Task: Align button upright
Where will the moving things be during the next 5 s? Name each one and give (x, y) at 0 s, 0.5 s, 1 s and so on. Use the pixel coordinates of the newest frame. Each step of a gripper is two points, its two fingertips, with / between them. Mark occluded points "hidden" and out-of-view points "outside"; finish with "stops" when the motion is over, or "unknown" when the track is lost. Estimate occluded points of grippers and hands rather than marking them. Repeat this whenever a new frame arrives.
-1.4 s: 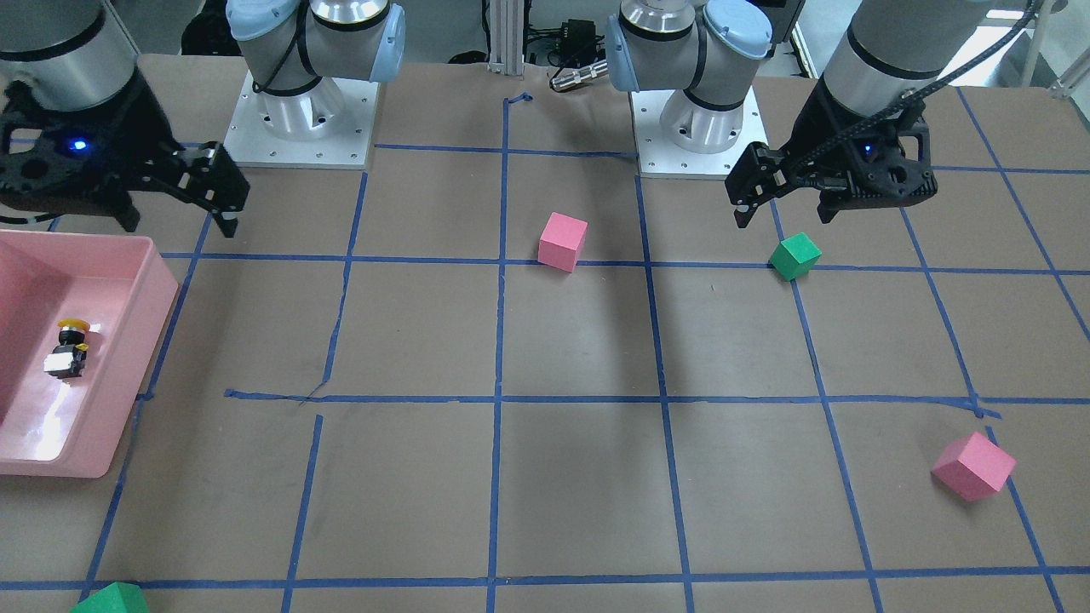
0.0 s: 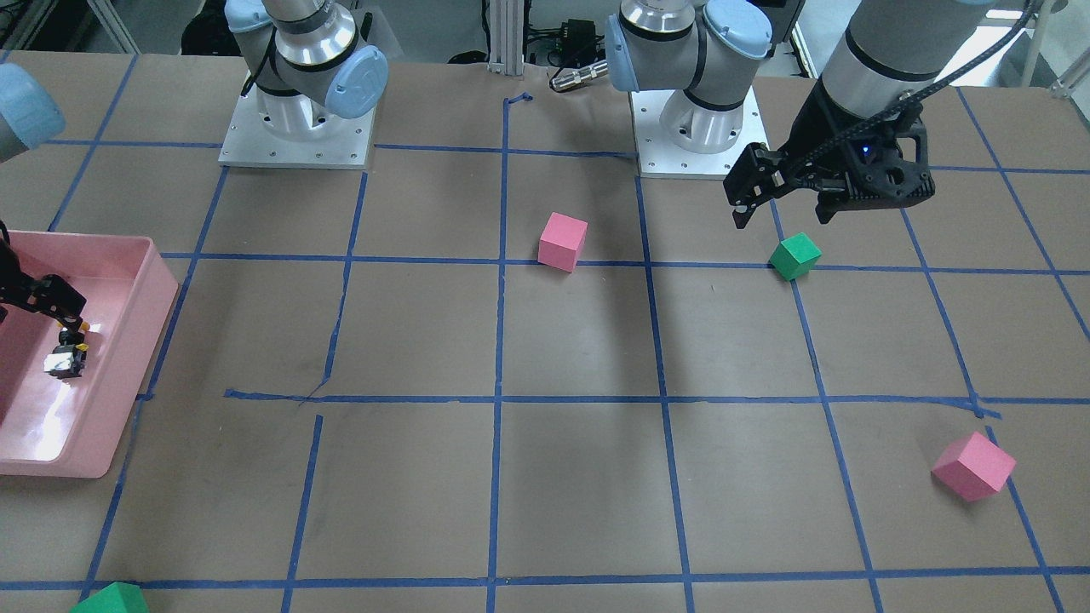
yellow-capped black push button: (66, 349) (66, 349) (66, 349) (66, 349) (66, 349) (66, 349) (70, 350) (74, 351) (78, 352) (55, 352) (32, 351)
robot's right gripper: (71, 326)/(1, 318) (77, 331)/(10, 327) (76, 344)/(6, 350) (82, 351)/(14, 361) (92, 350)/(26, 361) (94, 349)/(28, 359) (99, 347)/(33, 356) (107, 344)/(44, 353) (100, 344)/(61, 349) (91, 344)/(60, 348) (53, 346)/(20, 350)

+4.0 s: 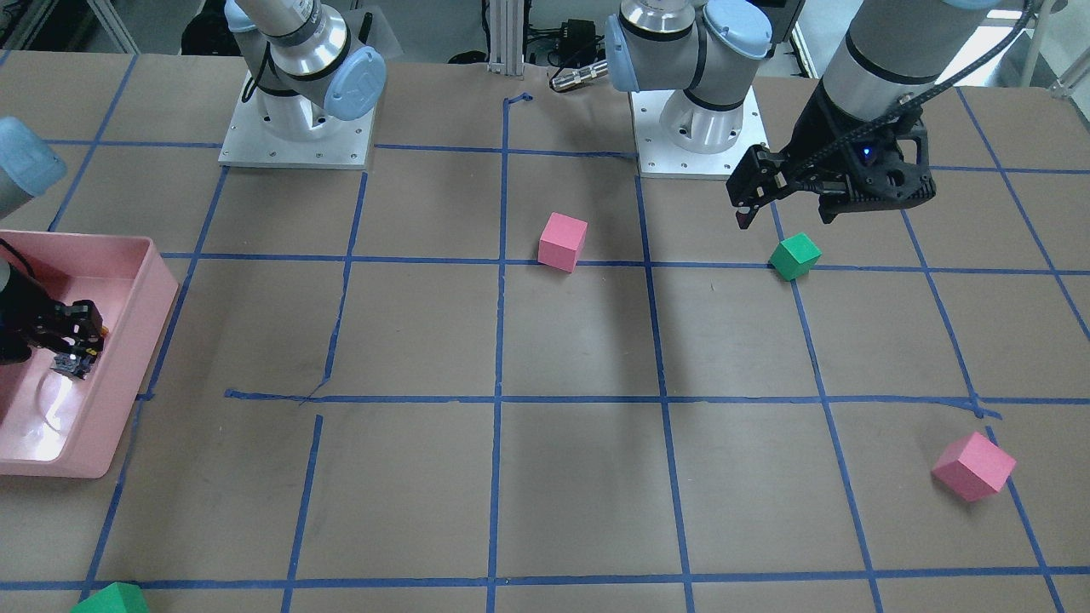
yellow-capped black push button: (78, 352) (55, 352) (31, 351) (40, 355) (157, 370) (309, 374) (462, 378) (516, 380) stops
robot's left gripper: (819, 218)/(744, 224) (824, 217)/(748, 224) (823, 218)/(748, 225) (823, 218)/(748, 225) (823, 219)/(748, 226) (824, 219)/(748, 226) (823, 220)/(748, 227) (822, 220)/(747, 227) (822, 222)/(747, 229) (826, 231)/(751, 239) (826, 238)/(753, 249)
robot's right gripper: (99, 344)/(61, 349) (91, 344)/(60, 348) (53, 346)/(19, 350) (42, 340)/(3, 342) (201, 357)/(162, 360) (437, 373)/(405, 384) (519, 359)/(492, 373) (526, 366)/(501, 380) (527, 365)/(501, 379) (546, 352)/(500, 377) (489, 315)/(423, 341)

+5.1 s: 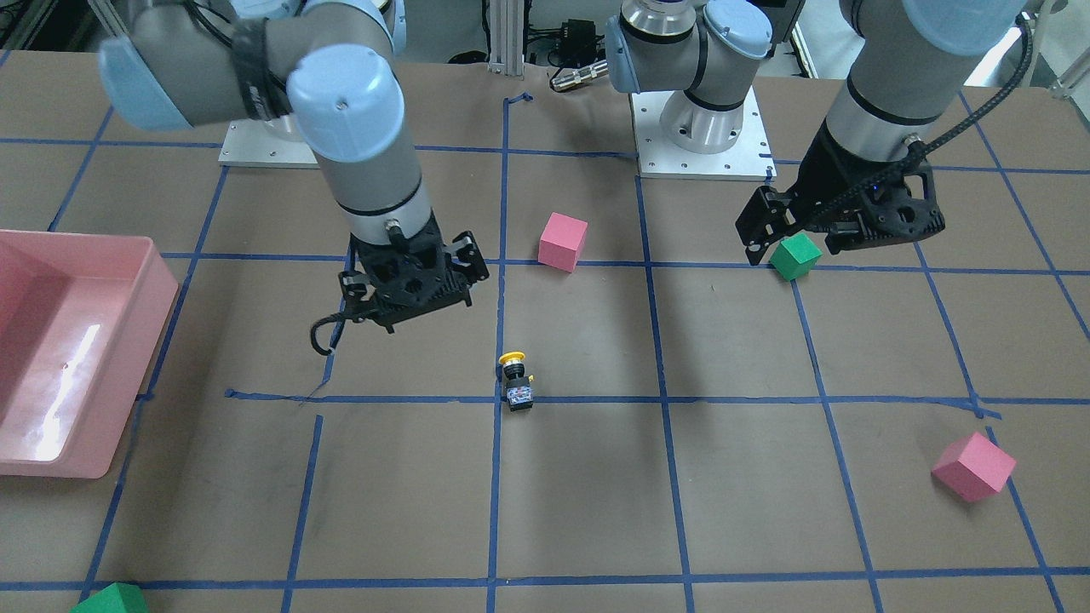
robot's left gripper: (825, 245)/(753, 256) (777, 291)/(704, 298) (676, 320)/(608, 325) (619, 342)/(558, 347) (572, 338)/(513, 345) (547, 341)/(491, 351) (535, 346)/(483, 360) (518, 350)/(492, 358) (503, 356)/(502, 356) (506, 344)/(484, 352) (535, 350)/(480, 368)
robot's right gripper: (462, 297)/(391, 321) (358, 201)/(272, 211) (303, 175)/(210, 168) (285, 176)/(192, 166) (299, 183)/(207, 180) (277, 229)/(178, 230) stops

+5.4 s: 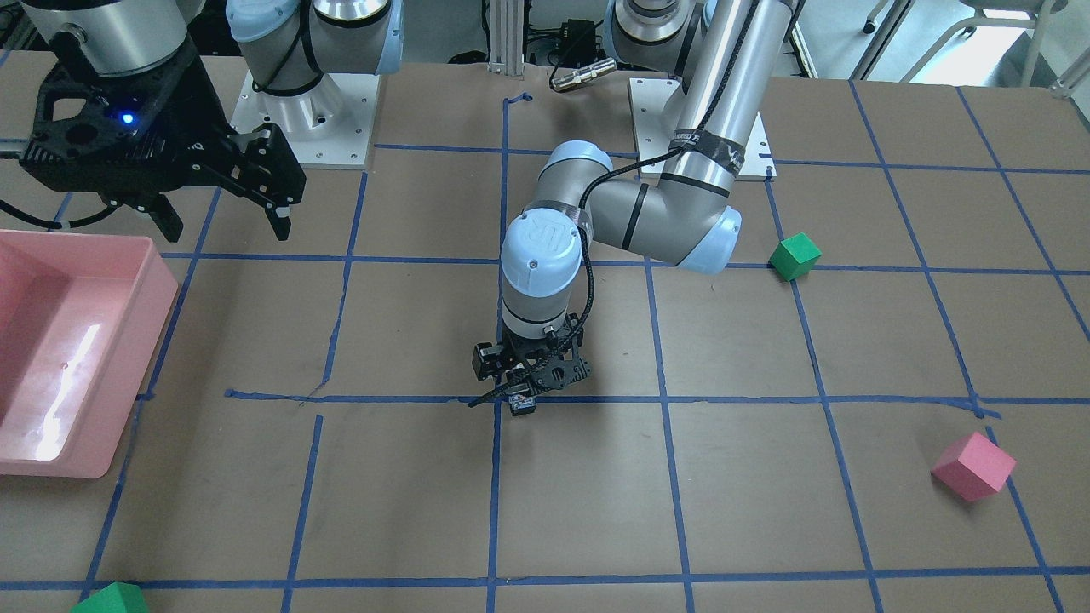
yellow-capped black push button: (519, 387) (519, 387) (517, 388) (509, 391) (491, 389) (489, 388) (503, 384) (534, 374) (565, 364) (570, 373) (574, 381)
robot's left gripper: (552, 360)/(497, 379) (550, 360)/(498, 378) (531, 356)/(491, 370) (515, 363)/(505, 366) (515, 362)/(506, 364) (534, 353)/(489, 368) (523, 359)/(500, 366) (520, 361)/(518, 362) (576, 354)/(574, 355) (613, 359)/(611, 360) (605, 373)/(604, 373)

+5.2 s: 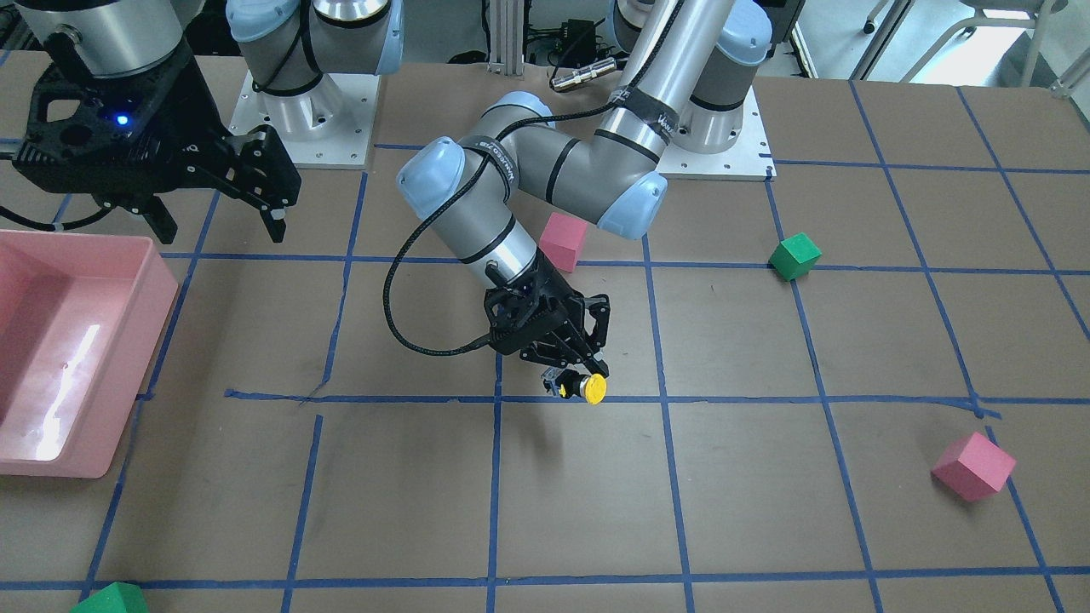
yellow-capped black push button: (576, 385) (584, 384) (583, 385) (575, 387) (574, 392) (576, 396) (577, 400) (577, 401) (576, 403) (572, 408) (571, 410)
robot's left gripper: (606, 375)/(604, 376) (616, 373)/(614, 374) (607, 374)/(606, 375) (598, 375)/(596, 377) (600, 377)/(599, 378) (601, 380)/(600, 381) (600, 386)/(599, 387) (600, 388)/(599, 389) (600, 387)/(599, 389) (609, 368)/(583, 398) (594, 347)/(555, 385)

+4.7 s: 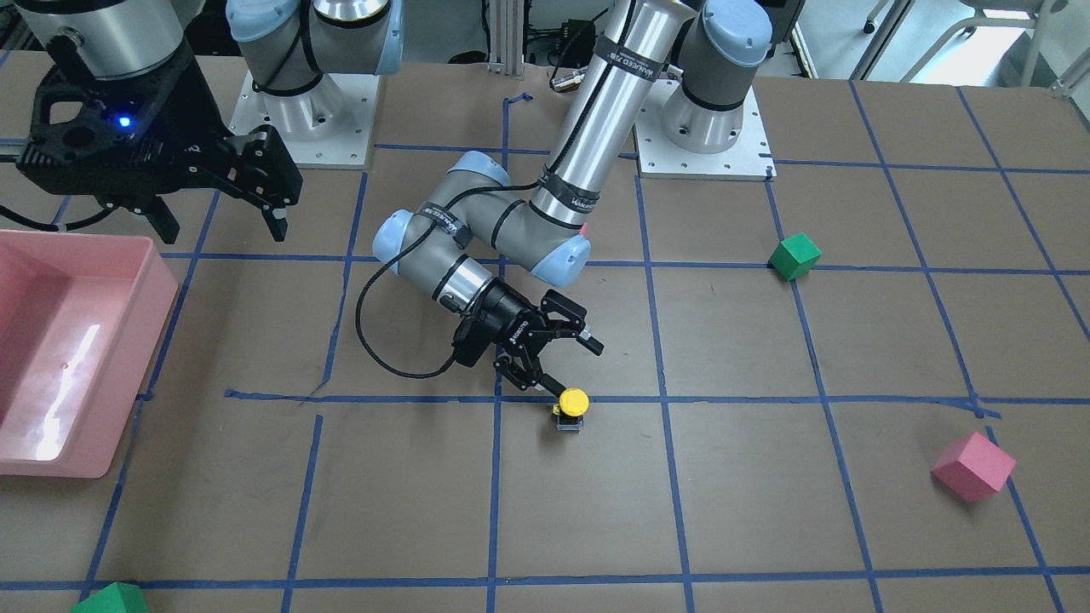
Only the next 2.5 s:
robot's left gripper: (605, 358)/(572, 396) (589, 339)/(548, 374) (595, 310)/(547, 337) (637, 287)/(578, 309) (729, 264)/(653, 286) (779, 256)/(698, 269)

